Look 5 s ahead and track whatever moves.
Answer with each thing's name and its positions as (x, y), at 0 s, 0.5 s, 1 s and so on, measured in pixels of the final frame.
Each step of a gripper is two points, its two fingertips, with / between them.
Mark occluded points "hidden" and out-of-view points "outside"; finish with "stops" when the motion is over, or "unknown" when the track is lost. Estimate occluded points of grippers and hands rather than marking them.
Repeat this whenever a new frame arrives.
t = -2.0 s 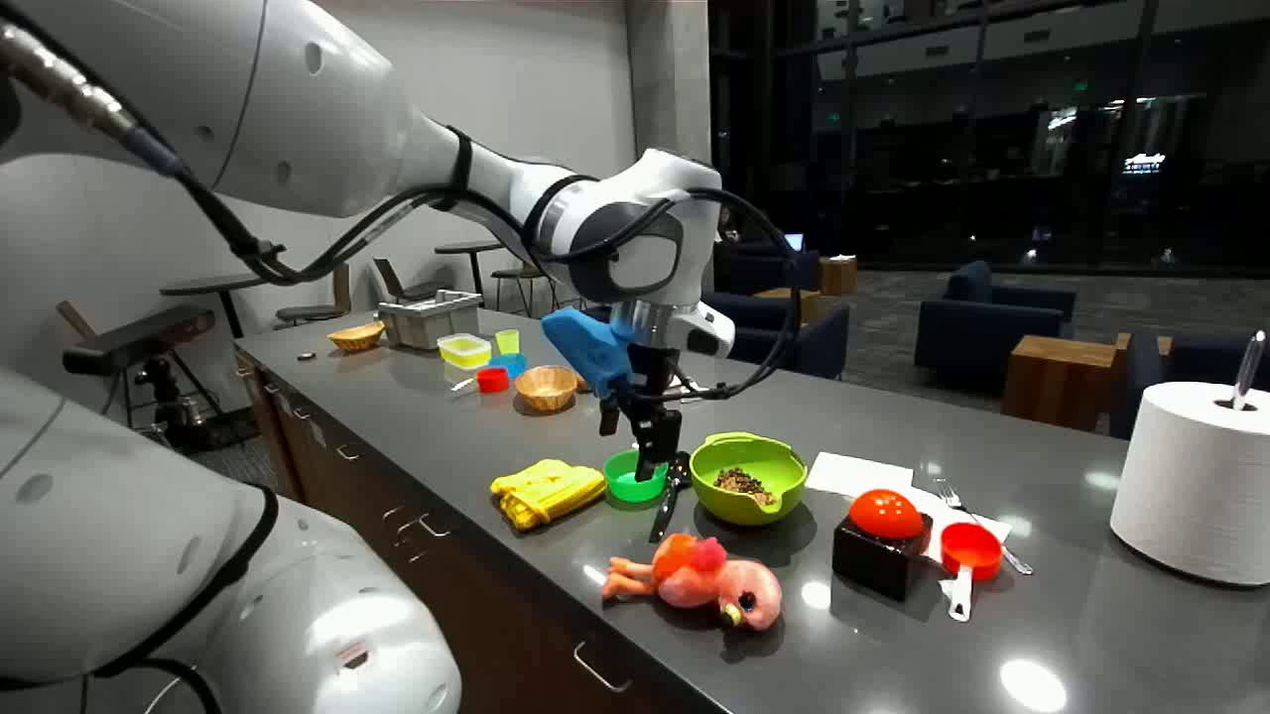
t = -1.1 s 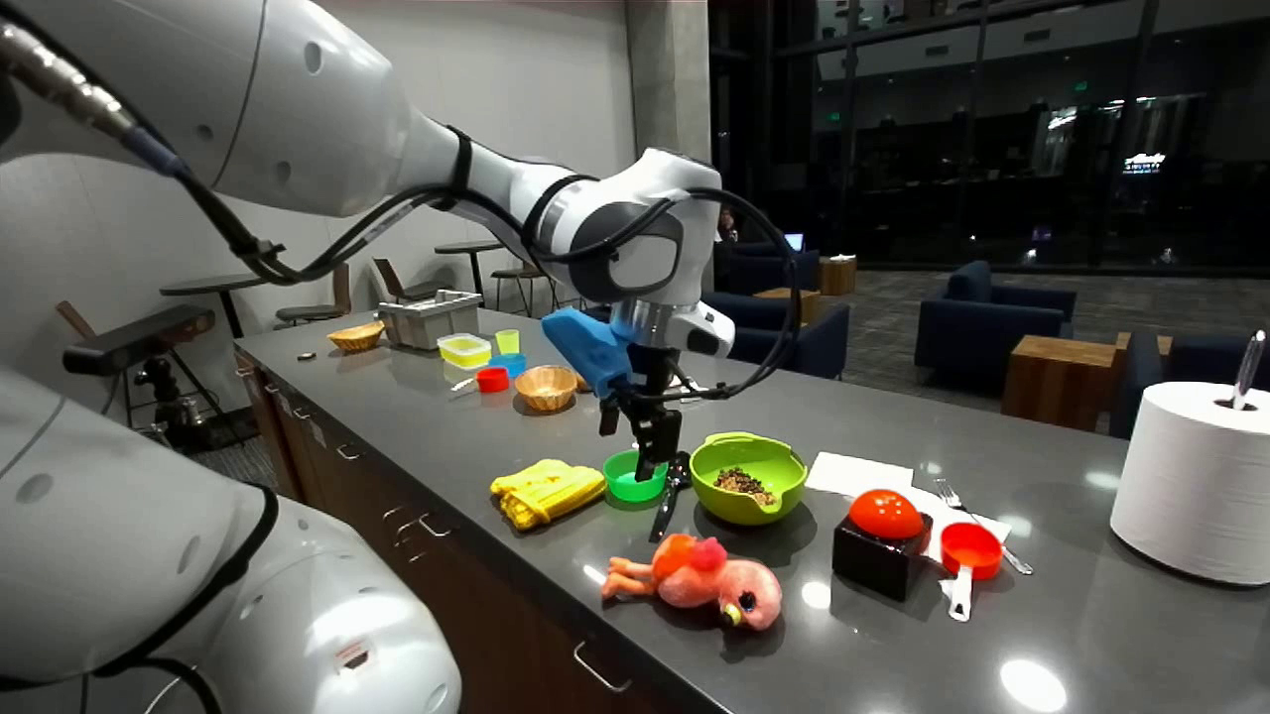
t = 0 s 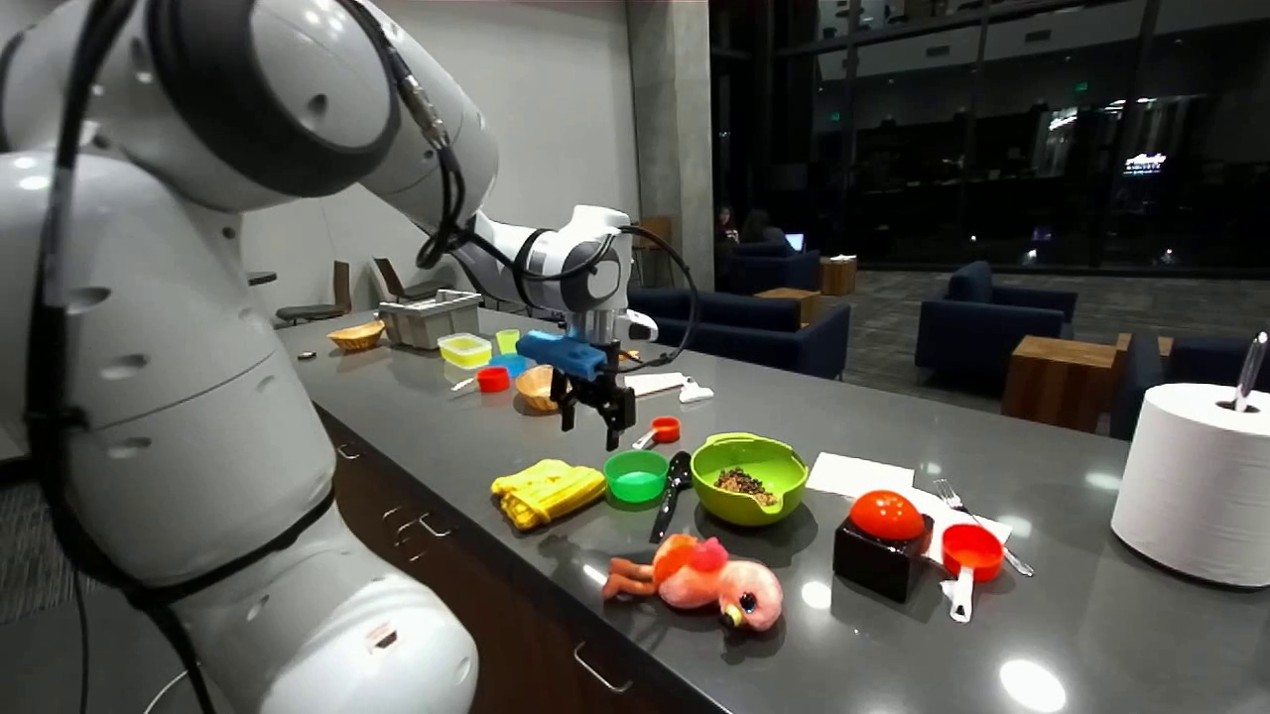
gripper: (611, 449)/(570, 431) (643, 417)/(606, 401) (644, 417)/(609, 401) (643, 423)/(607, 407) (626, 426)/(589, 412) (642, 434)/(606, 423) (648, 435)/(612, 427) (655, 438)/(618, 429) (665, 443)/(629, 434) stops

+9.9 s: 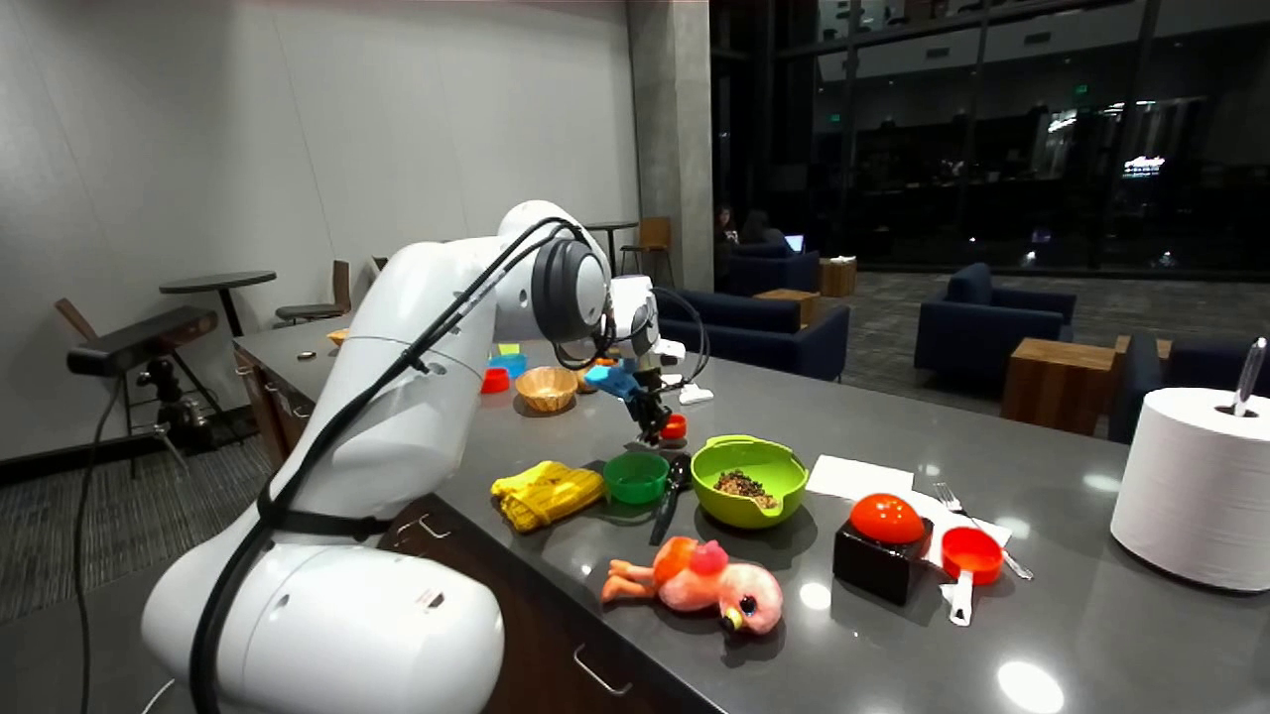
red measuring cup with white handle: (667, 428) (676, 406) (691, 395) (702, 397) (693, 389) (707, 400) hidden hidden hidden (688, 390) (688, 393)
gripper: (655, 441)/(650, 438) (662, 418)/(657, 416) (680, 410)/(675, 406) (686, 417)/(681, 411) (670, 403)/(666, 396) (695, 417)/(691, 408) (703, 437)/(700, 428) (684, 418)/(681, 409) (669, 407)/(666, 398) stops

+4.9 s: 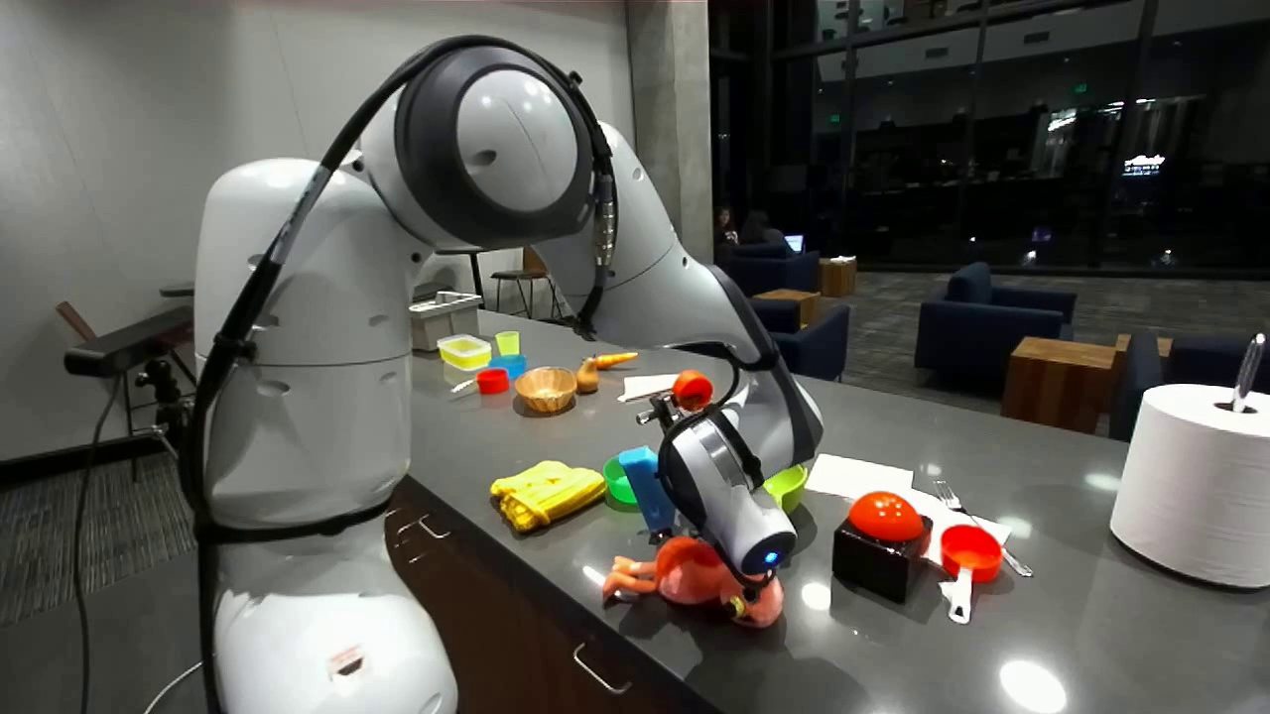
red measuring cup with white handle: (685, 393) (696, 393) (712, 394) (722, 397) (724, 399) (724, 399) (724, 399) (724, 400) (724, 405) (714, 403) hidden
gripper: (656, 406)/(654, 399) (670, 406)/(667, 398) (687, 407)/(683, 399) (695, 413)/(692, 405) (697, 415)/(695, 407) (696, 412)/(694, 405) (698, 408)/(696, 401) (698, 408)/(696, 402) (698, 421)/(695, 413) (689, 417)/(687, 409) (681, 409)/(678, 401)

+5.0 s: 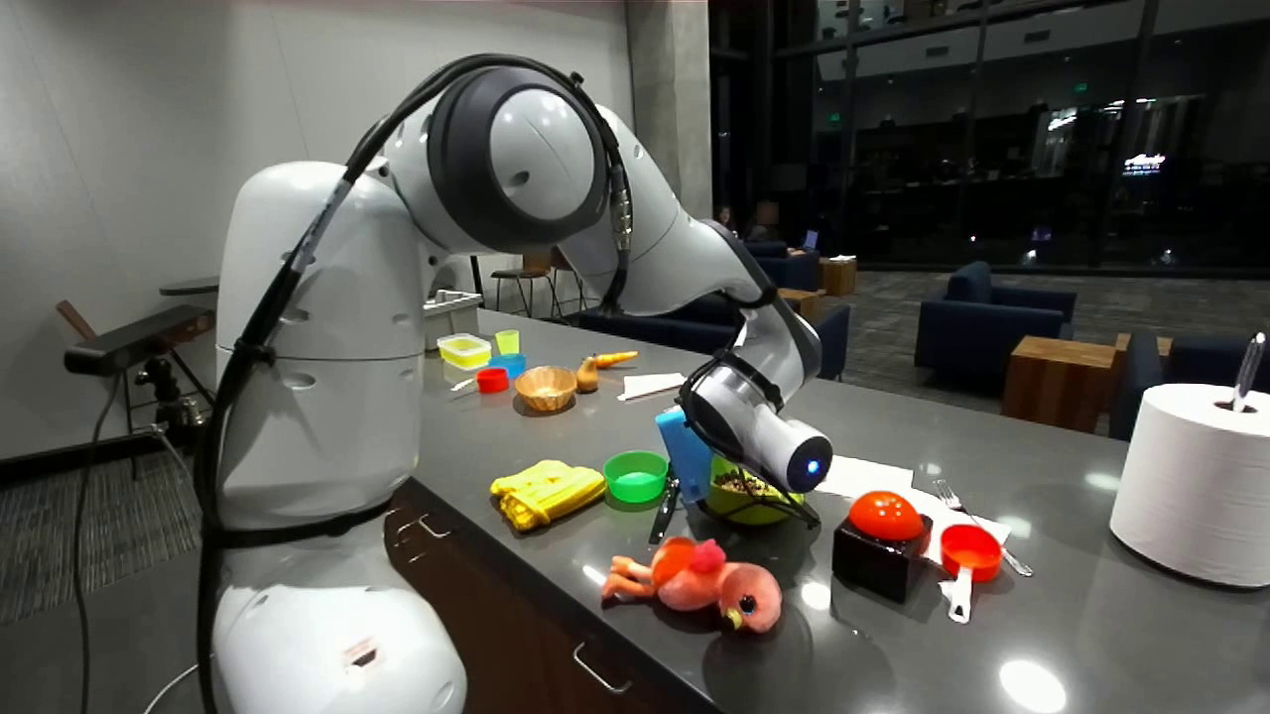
red measuring cup with white handle: hidden hidden (694, 428) (676, 422) (666, 408) (658, 411) (659, 421) (663, 429) stops
gripper: (681, 409)/(678, 401) (684, 420)/(681, 411) (673, 432)/(668, 424) (657, 438)/(652, 432) (652, 422)/(646, 418) (646, 424)/(641, 420) (647, 433)/(641, 430) (655, 444)/(650, 441) (664, 445)/(649, 438) (675, 438)/(646, 424) (679, 422)/(649, 413)

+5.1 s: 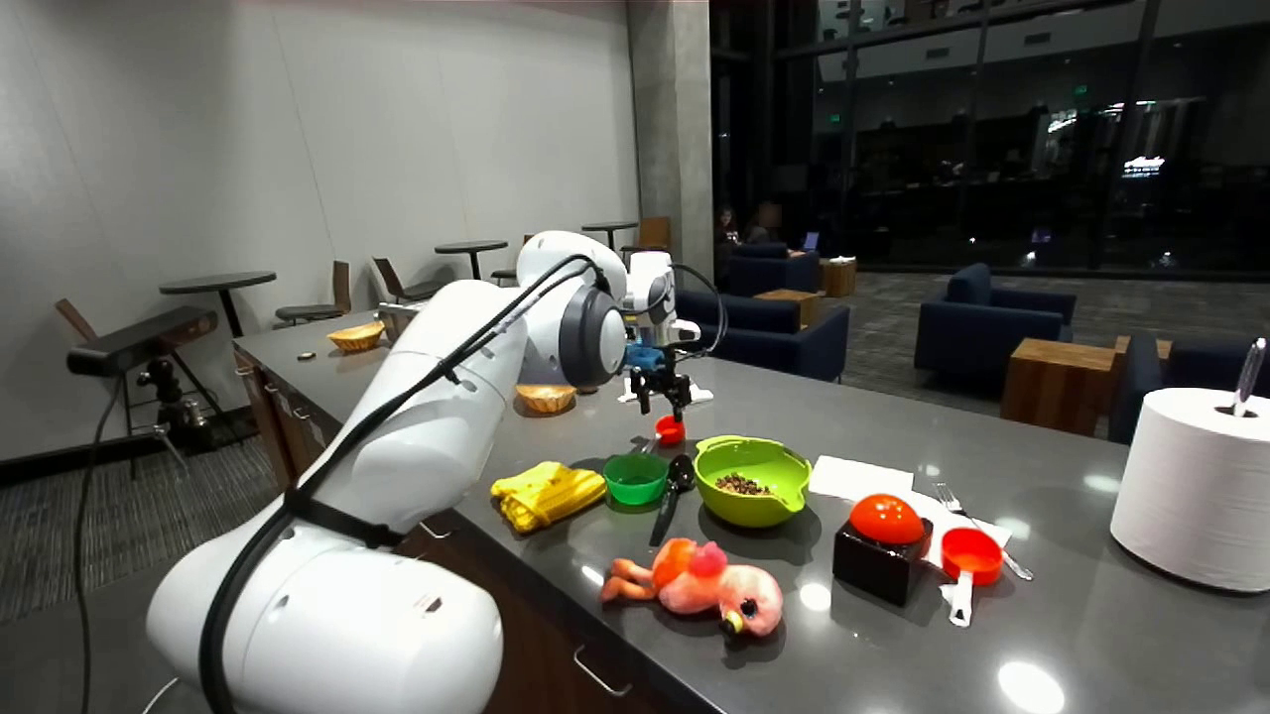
gripper: (678, 419)/(647, 411) (648, 405)/(620, 397) (623, 427)/(597, 416) (595, 446)/(572, 435) (565, 451)/(544, 440) (565, 452)/(544, 441) (563, 454)/(540, 443) (557, 455)/(526, 446) (556, 468)/(517, 463) (549, 473)/(505, 471) (548, 480)/(503, 480)

